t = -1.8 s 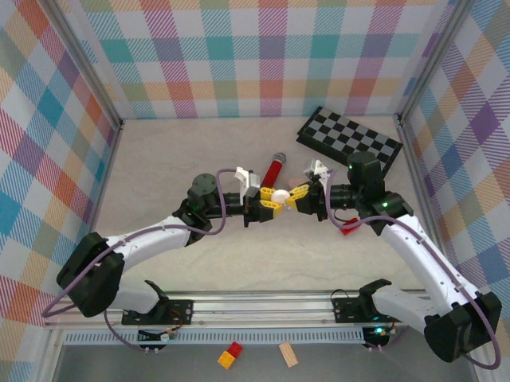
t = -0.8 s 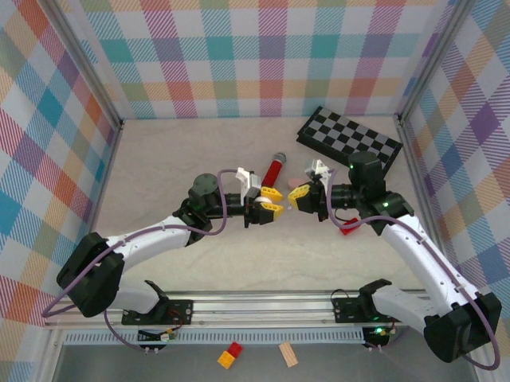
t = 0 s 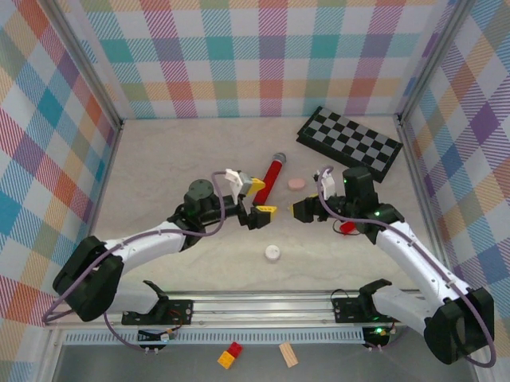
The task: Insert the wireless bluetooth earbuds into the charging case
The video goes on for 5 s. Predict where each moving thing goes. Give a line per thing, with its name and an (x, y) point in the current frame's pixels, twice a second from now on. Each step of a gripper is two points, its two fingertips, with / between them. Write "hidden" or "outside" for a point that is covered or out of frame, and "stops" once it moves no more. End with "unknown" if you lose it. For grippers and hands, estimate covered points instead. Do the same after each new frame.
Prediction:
robot's left gripper: (264, 186)/(276, 208) (226, 185)/(246, 189) (205, 189)/(227, 186) (203, 191)/(225, 188) (202, 192)/(224, 189) (201, 194)/(224, 191) (215, 189)/(235, 187) (267, 209)/(282, 219) (286, 210)/(299, 221) (284, 207)/(296, 217) (279, 203)/(293, 212)
robot's right gripper: (290, 208)/(303, 202) (276, 237)/(293, 233) (259, 248)/(279, 238) (260, 249)/(282, 245) (259, 256)/(279, 253) (262, 255)/(276, 253) (275, 221)/(287, 223) (291, 199)/(302, 204) (286, 196)/(297, 201) stops

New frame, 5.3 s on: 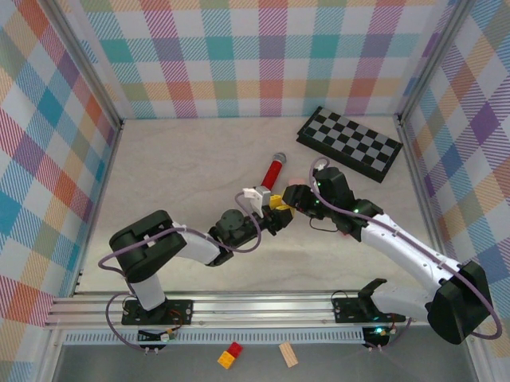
white round charging case: hidden hidden hidden (279, 191) (279, 194) (276, 194) (276, 194) (276, 193) (275, 187) (273, 180) (276, 180)
robot's left gripper: (285, 198)/(294, 205) (288, 199)/(291, 201) (283, 194)/(285, 197) (280, 192)/(280, 196) (280, 196)/(280, 200) (276, 198)/(276, 203) (276, 201)/(277, 206) (276, 200)/(276, 205) (273, 191)/(273, 195) (273, 186)/(273, 190) (275, 184)/(275, 191)
robot's right gripper: (284, 196)/(293, 201) (284, 194)/(293, 200) (290, 186)/(307, 189) (289, 201)/(299, 191) (281, 201)/(289, 192) (280, 195)/(289, 186) (280, 192)/(290, 182) (281, 198)/(289, 187) (276, 197)/(281, 190) (277, 191)/(278, 188) (279, 191)/(280, 189)

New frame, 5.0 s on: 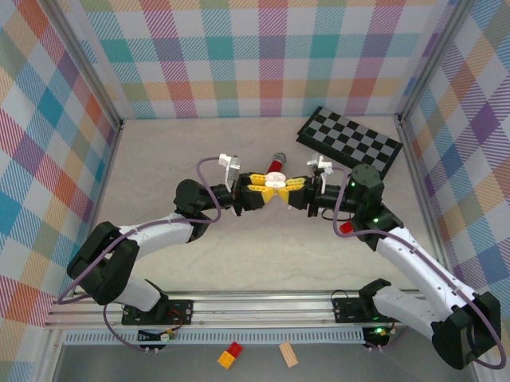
white round charging case: (276, 180) (277, 179) (277, 181) (277, 180) (277, 181) (273, 189) (268, 197) (258, 204) (254, 200) (246, 193) (245, 192)
robot's left gripper: (275, 184)/(275, 191) (276, 182)/(275, 191) (277, 184)/(277, 190) (277, 183)/(277, 190) (277, 186)/(277, 189) (276, 187)/(276, 189) (267, 202)/(267, 204) (255, 209)/(256, 211) (252, 206)/(253, 208) (242, 196)/(243, 199) (242, 197)/(244, 199)
robot's right gripper: (279, 191)/(280, 189) (281, 190)/(282, 187) (280, 192)/(281, 190) (282, 190)/(283, 187) (282, 190)/(283, 187) (283, 197)/(290, 184) (298, 199)/(311, 194) (284, 192)/(296, 194) (283, 202)/(295, 205) (279, 204)/(290, 207) (278, 197)/(290, 197)

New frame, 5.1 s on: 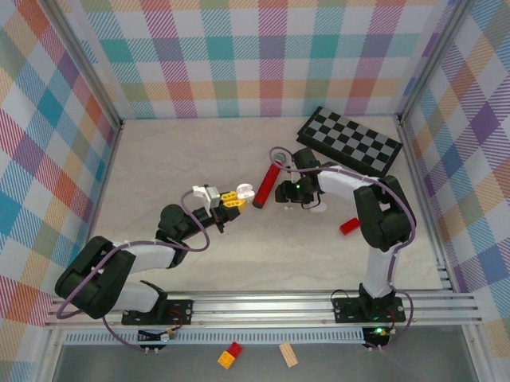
white round charging case: (245, 192) (244, 190) (238, 189) (234, 189) (233, 190) (232, 192) (233, 192) (238, 193) (243, 193) stops
robot's left gripper: (242, 197)/(244, 199) (241, 195)/(243, 198) (238, 195)/(239, 197) (229, 195)/(230, 197) (229, 197)/(231, 199) (229, 197)/(231, 199) (230, 197)/(231, 199) (245, 195)/(246, 198) (247, 194)/(248, 196) (244, 200)/(245, 202) (244, 199)/(245, 201)

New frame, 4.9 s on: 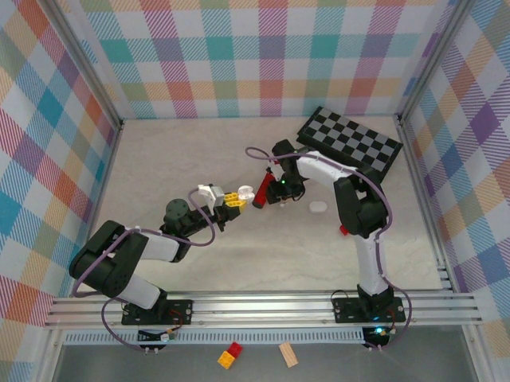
white round charging case: (246, 194) (246, 194) (246, 194) (245, 193) (246, 190) (247, 188) (249, 187) (255, 188) (263, 189) (266, 191) (268, 193)
robot's left gripper: (244, 199)/(245, 201) (244, 199)/(245, 201) (243, 199)/(244, 201) (242, 198)/(243, 200) (242, 198)/(243, 200) (242, 198)/(244, 200) (247, 191)/(248, 193) (253, 193)/(254, 195) (260, 192)/(261, 194) (265, 197)/(266, 200) (266, 198)/(266, 201)
robot's right gripper: (271, 203)/(283, 200) (275, 208)/(285, 206) (276, 202)/(287, 199) (279, 206)/(287, 204) (280, 207)/(286, 205) (282, 204)/(288, 203) (281, 191)/(287, 190) (282, 190)/(288, 188) (280, 190)/(286, 189) (276, 192)/(281, 191) (275, 193)/(280, 192)

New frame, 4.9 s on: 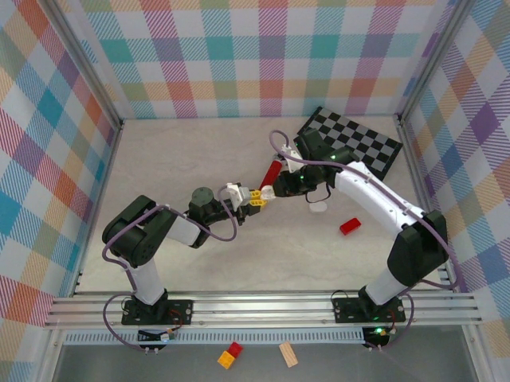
white round charging case: (268, 193) (268, 193) (268, 193) (267, 193) (267, 192) (262, 186) (224, 163) (187, 143) (181, 142) (183, 141) (187, 143)
white earbud: hidden hidden hidden hidden hidden (261, 185) (226, 165) (190, 145) (184, 143) (186, 142) (190, 144)
white earbud: hidden hidden hidden hidden hidden hidden hidden (233, 212) hidden (239, 215) (246, 222)
robot's left gripper: (265, 198)/(266, 200) (266, 198)/(267, 200) (266, 198)/(267, 200) (266, 198)/(267, 200) (266, 197)/(267, 200) (261, 191)/(262, 193) (223, 165)/(225, 166) (183, 147)/(185, 148) (181, 147)/(183, 148) (181, 146)/(183, 147) (194, 151)/(196, 152)
robot's right gripper: (275, 193)/(280, 192) (273, 193)/(279, 192) (272, 194)/(278, 193) (272, 195)/(277, 194) (270, 194)/(276, 193) (270, 187)/(282, 185) (259, 197)/(271, 195) (232, 208)/(243, 203) (228, 211)/(236, 206) (232, 211)/(235, 208) (248, 225)/(252, 222)

